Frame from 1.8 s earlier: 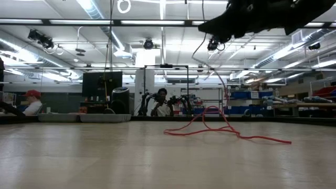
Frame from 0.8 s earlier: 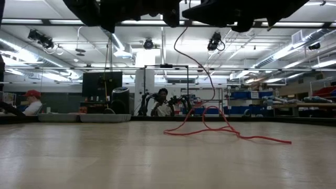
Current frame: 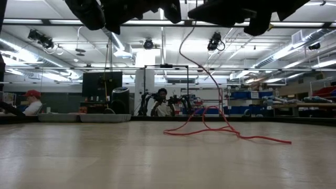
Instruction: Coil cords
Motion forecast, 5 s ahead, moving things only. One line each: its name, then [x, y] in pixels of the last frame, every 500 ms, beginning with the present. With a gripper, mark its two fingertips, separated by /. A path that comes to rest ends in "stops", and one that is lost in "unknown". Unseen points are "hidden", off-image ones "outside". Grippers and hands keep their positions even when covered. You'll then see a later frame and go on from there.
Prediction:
red cord: [213, 107] [222, 109] [220, 109] [218, 109] [216, 110] [217, 109] stops
black spool: hidden hidden [206, 3] [202, 24] [201, 33] [204, 30] [205, 26] [207, 22] [210, 15] [210, 2] hidden
robot's left gripper: outside outside [199, 3]/[199, 3] [199, 33]/[199, 33] [197, 41]/[197, 41] [200, 37]/[200, 37] [202, 29]/[202, 29] [201, 32]/[202, 30] [197, 33]/[200, 28] [214, 15]/[217, 5] [222, 14]/[226, 4]
robot's right gripper: [189, 15]/[189, 15] [214, 64]/[212, 64] [243, 24]/[240, 28] outside [206, 12]/[205, 15] [200, 14]/[199, 18] [200, 18]/[200, 19] [200, 21]/[200, 21] [214, 3]/[214, 3] outside outside

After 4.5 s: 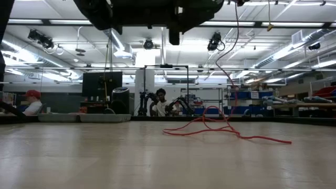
red cord: [222, 109] [219, 108] [218, 108] [218, 108] [217, 108] [215, 107] [212, 107] [213, 108] stops
black spool: [210, 2] hidden hidden hidden hidden hidden hidden [216, 4] [219, 21] [210, 29] [201, 27]
robot's left gripper: [214, 15]/[217, 5] [222, 14]/[226, 4] [223, 9]/outside [221, 11]/[226, 1] [223, 9]/[224, 8] [215, 17]/[215, 17] [207, 31]/[207, 31] [205, 37]/[205, 37] [203, 18]/[203, 18] [205, 14]/[205, 14] [205, 11]/[206, 11]
robot's right gripper: outside outside outside outside outside outside outside outside [216, 13]/[216, 13] [207, 19]/[207, 19] [200, 15]/[200, 15]

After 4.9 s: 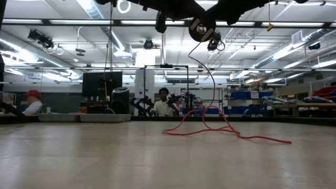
red cord: [212, 110] [211, 108] [209, 107] [208, 106] [207, 105] [207, 105] [207, 104] [208, 104] [209, 104] stops
black spool: [202, 28] [200, 24] [199, 20] [199, 15] [199, 11] [201, 7] [202, 5] [201, 4] [200, 6] [201, 13] [201, 16]
robot's left gripper: [205, 12]/[205, 12] [205, 14]/[207, 11] [204, 14]/[207, 11] [204, 14]/[207, 12] [204, 15]/[206, 12] [204, 15]/[206, 12] [205, 15]/[205, 15] [205, 15]/[205, 15] [221, 17]/[221, 17] [226, 11]/[226, 11] [229, 7]/[229, 7]
robot's right gripper: [200, 17]/[200, 17] [200, 11]/[200, 11] [199, 10]/[199, 10] [199, 3]/[199, 3] outside outside outside outside outside [202, 7]/[202, 7] [200, 3]/[200, 3]

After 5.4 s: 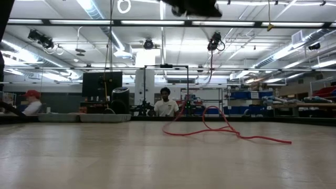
red cord: [209, 104] [209, 103] [209, 102] [210, 102] [208, 103] [207, 104] [206, 104] [208, 105] [214, 108] [219, 111] [221, 111]
black spool: hidden hidden hidden hidden hidden [214, 1] [214, 1] [214, 3] [215, 10] [216, 17] [219, 13]
robot's left gripper: [222, 16]/[222, 16] [213, 20]/[213, 20] [213, 12]/[213, 12] [216, 10]/[216, 10] [206, 23]/[206, 23] [201, 29]/[201, 29] [198, 26]/[200, 27] [188, 29]/[190, 31] [191, 21]/[194, 22] outside [206, 4]/[209, 4]
robot's right gripper: outside outside outside outside outside outside outside outside [217, 5]/[217, 5] [215, 6]/[215, 6] [215, 1]/[215, 1]

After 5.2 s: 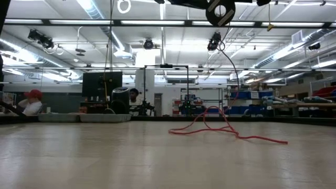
red cord: [221, 110] [224, 110] [225, 110] [220, 110] [215, 108] [212, 107] [214, 109] stops
black spool: [220, 12] [230, 7] [226, 9] [212, 10] [205, 9] [201, 9] [201, 14] [198, 17] [196, 19] [195, 21] [193, 23]
robot's left gripper: [204, 6]/[207, 7] outside outside [190, 9]/[191, 6] [188, 13]/[188, 10] [189, 32]/[190, 30] [187, 25]/[188, 23] [187, 27]/[188, 24] [188, 24]/[189, 22] [188, 24]/[188, 24] [188, 27]/[188, 27]
robot's right gripper: outside outside outside [211, 1]/[211, 1] outside [204, 1]/[204, 1] [200, 9]/[200, 9] [200, 8]/[200, 8] [196, 14]/[196, 14] [195, 14]/[194, 15] [214, 6]/[212, 9]

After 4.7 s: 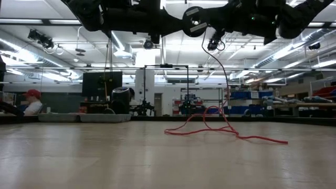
red cord: [215, 110] [213, 110] [209, 109] [206, 108] [206, 108] [206, 108] [206, 107] [205, 106] [201, 106] [193, 106] [196, 107]
black spool: [195, 22] [192, 24] [187, 25] [184, 24] [184, 23] [184, 22] [184, 21] [183, 22] [182, 27] [182, 30] [184, 27]
robot's left gripper: [188, 25]/[188, 25] [186, 30]/[186, 30] [182, 24]/[182, 24] [177, 26]/[177, 26] [177, 25]/[177, 25] [178, 24]/[178, 24] [178, 24]/[178, 24] [177, 22]/[177, 22] [175, 29]/[175, 29] [175, 33]/[175, 33] [179, 33]/[179, 33]
robot's right gripper: [200, 13]/[199, 15] [215, 13]/[212, 16] [208, 28]/[207, 30] [200, 43]/[201, 44] [199, 51]/[201, 53] [198, 60]/[200, 61] [198, 63]/[198, 63] [181, 58]/[181, 58] [176, 44]/[176, 44] [180, 31]/[180, 31] [194, 21]/[194, 21]

